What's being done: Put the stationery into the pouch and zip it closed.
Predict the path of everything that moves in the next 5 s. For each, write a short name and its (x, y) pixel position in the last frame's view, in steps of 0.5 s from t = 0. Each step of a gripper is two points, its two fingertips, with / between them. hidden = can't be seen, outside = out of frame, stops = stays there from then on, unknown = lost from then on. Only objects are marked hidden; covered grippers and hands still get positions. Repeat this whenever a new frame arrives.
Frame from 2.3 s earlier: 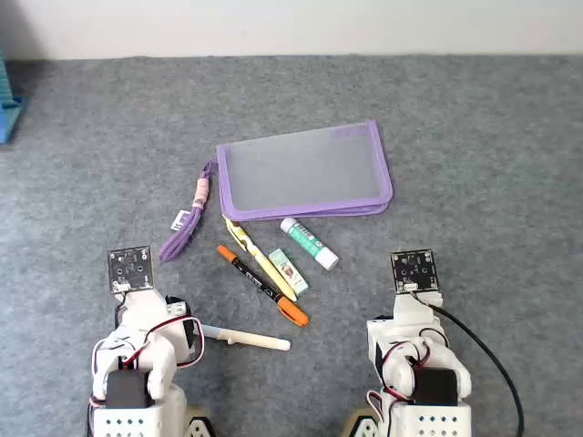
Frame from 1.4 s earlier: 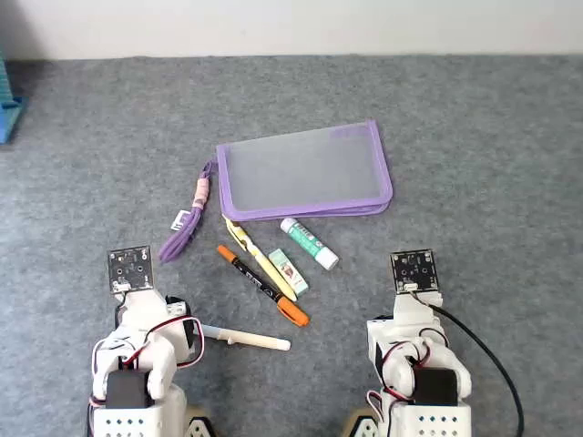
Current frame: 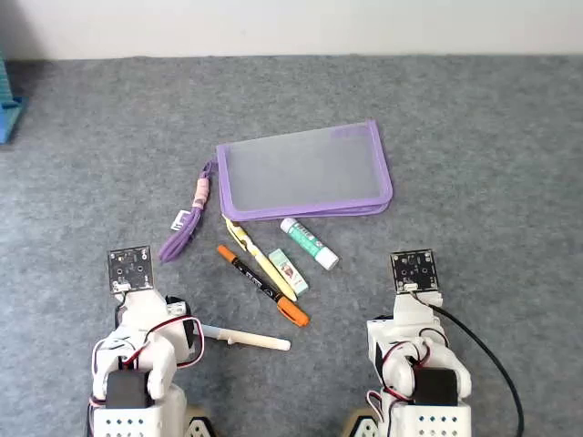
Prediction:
purple mesh zipper pouch: (303, 172) (303, 172) (303, 172) (303, 172) (303, 172) (303, 172) (303, 172) (303, 172) (304, 172) (311, 180) (341, 215)
right gripper: (387, 316)/(401, 315) (388, 307)/(403, 307) (370, 282)/(388, 282) (322, 232)/(349, 231) (278, 204)/(310, 202) (241, 209)/(268, 208) (204, 214)/(227, 213) (188, 216)/(205, 215) (205, 211)/(215, 209) (242, 209)/(251, 206) (337, 268)/(345, 263)

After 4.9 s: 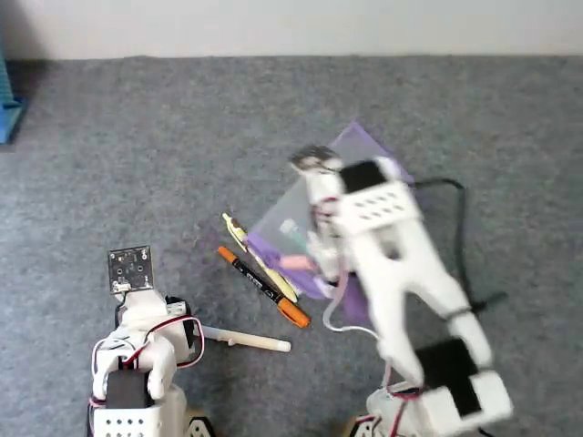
purple mesh zipper pouch: (330, 210) (384, 235) (404, 246) (405, 248) (405, 248) (405, 248) (405, 245) (402, 233) (399, 220) (398, 210) (399, 207)
left gripper: (153, 299)/(170, 298) (153, 299)/(170, 298) (153, 299)/(170, 298) (153, 299)/(170, 298) (153, 299)/(170, 298) (153, 299)/(170, 298) (153, 299)/(170, 298) (153, 299)/(170, 298) (153, 299)/(170, 298) (176, 286)/(195, 288) (218, 261)/(246, 270)
right gripper: (315, 262)/(323, 258) (426, 292)/(432, 286) (487, 315)/(494, 307) (486, 345)/(496, 334) (453, 342)/(472, 326) (450, 341)/(469, 327) (453, 337)/(462, 330) (434, 319)/(444, 313) (415, 300)/(427, 297) (399, 282)/(415, 281) (393, 265)/(412, 266)

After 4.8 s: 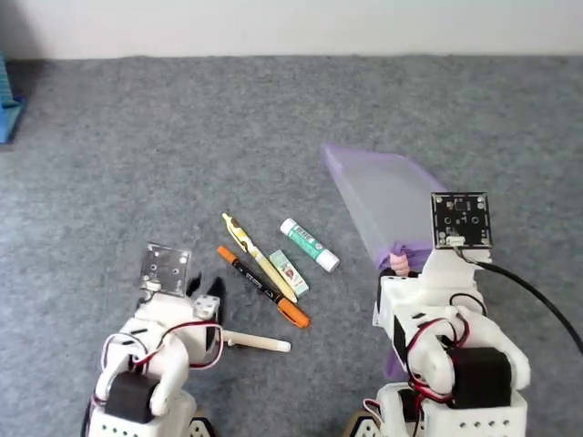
purple mesh zipper pouch: (397, 206) (401, 209) (388, 216) (389, 218) (386, 213) (382, 204) (392, 218) (383, 215) (383, 224) (392, 232) (401, 240)
left gripper: (200, 274)/(220, 278) (246, 240)/(286, 258) (298, 245)/(340, 271) (317, 230)/(369, 267) (317, 229)/(362, 254) (318, 227)/(358, 246) (332, 233)/(362, 261) (329, 245)/(335, 252) (303, 229)/(310, 230) (310, 229)/(329, 241) (317, 229)/(348, 251)
right gripper: (391, 270)/(410, 271) (395, 258)/(416, 258) (373, 264)/(390, 259) (373, 265)/(389, 260) (373, 265)/(388, 260) (373, 273)/(388, 268) (365, 277)/(380, 270) (358, 280)/(372, 272) (398, 283)/(414, 278) (426, 296)/(445, 294) (455, 310)/(476, 310)

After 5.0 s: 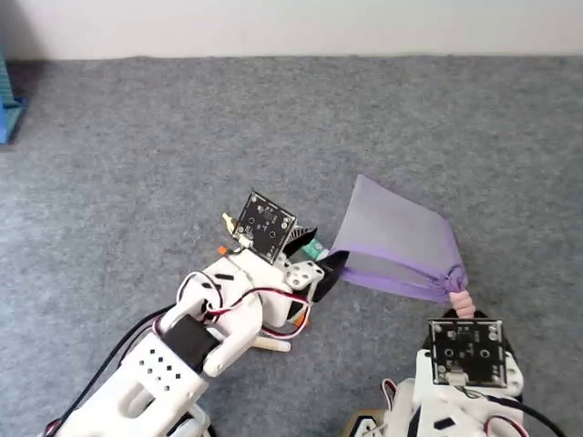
purple mesh zipper pouch: (401, 240) (391, 236) (349, 216) (225, 211) (165, 231) (157, 248) (157, 249) (156, 245) (155, 236) (154, 228) (152, 225)
green and white glue stick: (309, 244) hidden (309, 244) hidden (309, 244) (309, 244) (308, 244) (294, 232) (272, 212) (251, 192) (202, 189)
left gripper: (317, 229)/(348, 251) (317, 229)/(334, 239) (274, 206)/(285, 208) (159, 221)/(170, 225) (100, 247)/(111, 250) (93, 266)/(103, 266) (94, 270)/(104, 269) (94, 264)/(103, 263) (93, 254)/(102, 255) (93, 244)/(101, 246) (93, 240)/(101, 242)
right gripper: (455, 310)/(476, 310) (458, 300)/(479, 302) (445, 266)/(465, 266) (332, 223)/(354, 217) (298, 213)/(332, 204) (296, 223)/(333, 212) (289, 234)/(315, 224) (277, 228)/(298, 219) (258, 209)/(279, 201) (240, 190)/(259, 182) (185, 189)/(212, 175)

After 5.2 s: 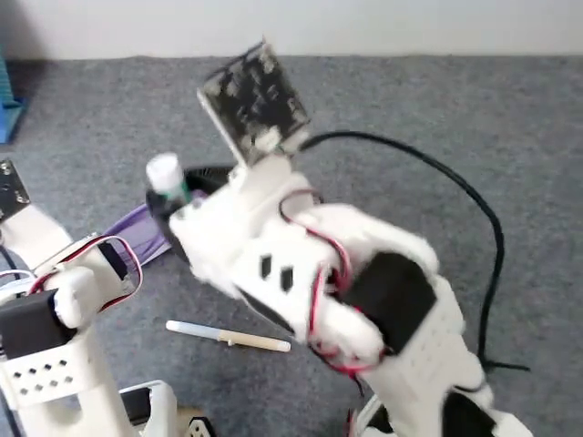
purple mesh zipper pouch: (151, 226) (151, 226) (151, 229) (153, 238) (151, 235) (148, 230) (146, 225) stops
green and white glue stick: (176, 193) (148, 189) (138, 211) (158, 238) (151, 247) (138, 252) (124, 257) stops
mint green eraser: hidden hidden hidden hidden hidden hidden (285, 271) (300, 258) (289, 242) (175, 216) (123, 212)
left gripper: (93, 239)/(101, 241) (93, 239)/(101, 241) (93, 239)/(101, 241) (93, 239)/(101, 241) (89, 239)/(97, 241) (85, 239)/(93, 241) stops
right gripper: (153, 193)/(185, 176) (125, 189)/(156, 170) (116, 212)/(143, 193) (141, 227)/(173, 197) (180, 240)/(210, 213) (222, 252)/(249, 233) (264, 264)/(288, 253) (282, 246)/(303, 238) (273, 228)/(291, 220) (152, 210)/(175, 194) (98, 208)/(121, 188)

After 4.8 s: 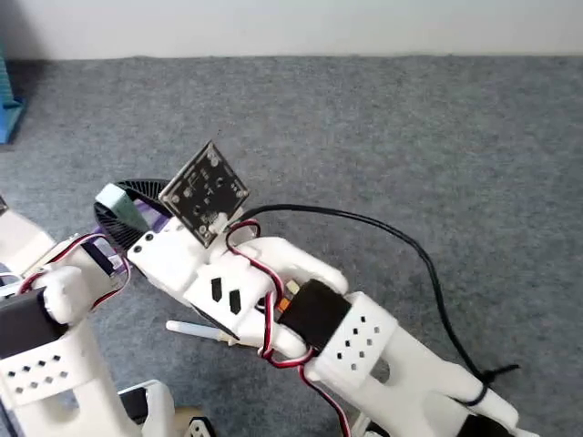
mint green eraser: (123, 208) (129, 218) (155, 232) (137, 237) stops
yellow pen: (265, 256) (265, 256) hidden (265, 256) (267, 256) (269, 255) (273, 257) (278, 262) (237, 235) (131, 176) (109, 175)
right gripper: (97, 206)/(121, 185) (106, 216)/(129, 194) (153, 231)/(175, 204) (224, 221)/(236, 206) (243, 225)/(254, 215) (250, 232)/(261, 226) (257, 239)/(268, 234) (259, 236)/(271, 231) (212, 210)/(228, 201) (101, 164)/(122, 149) (77, 159)/(95, 143)

